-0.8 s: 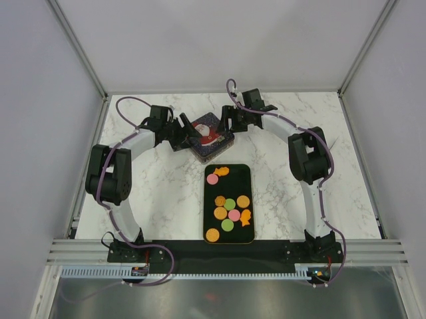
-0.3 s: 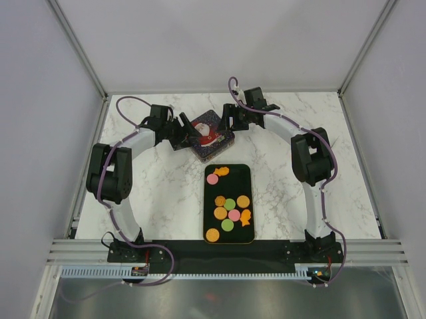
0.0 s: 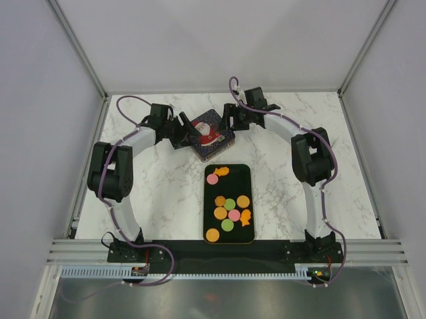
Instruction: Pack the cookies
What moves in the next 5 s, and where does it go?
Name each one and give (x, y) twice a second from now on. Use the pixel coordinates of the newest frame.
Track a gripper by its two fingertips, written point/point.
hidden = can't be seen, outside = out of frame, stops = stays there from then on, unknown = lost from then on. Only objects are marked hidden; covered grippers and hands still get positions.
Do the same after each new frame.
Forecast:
blue Santa cookie tin: (211, 136) (210, 136) (209, 136) (208, 135) (207, 135) (207, 134) (207, 134) (203, 136) stops
robot's left gripper: (191, 144)/(201, 135) (188, 147)/(199, 138) (184, 138)/(197, 127) (183, 137)/(196, 127) (179, 133)/(193, 123) (181, 128)/(193, 120) (182, 128)/(193, 120) (185, 129)/(197, 120) (187, 127)/(201, 120) stops
robot's right gripper: (218, 130)/(230, 130) (218, 132)/(230, 132) (218, 131)/(230, 131) (217, 131)/(229, 131) (216, 131)/(228, 131) (215, 130)/(227, 130) (215, 130)/(227, 130) (215, 139)/(226, 139) (211, 148)/(223, 149) (220, 125)/(232, 129) (219, 126)/(228, 130)

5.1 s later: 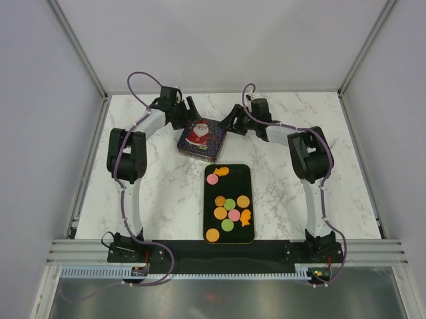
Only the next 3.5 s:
robot's left gripper: (188, 127)/(202, 121) (189, 127)/(203, 121) (190, 127)/(205, 121) (192, 127)/(207, 122) (193, 127)/(208, 122) (192, 128)/(208, 122) (192, 127)/(207, 122) (180, 114)/(197, 108)
robot's right gripper: (220, 126)/(228, 130) (223, 127)/(230, 131) (225, 129)/(231, 133) (229, 131)/(235, 135) (233, 119)/(233, 119) (217, 127)/(217, 127) (219, 128)/(219, 128) (232, 95)/(242, 100)

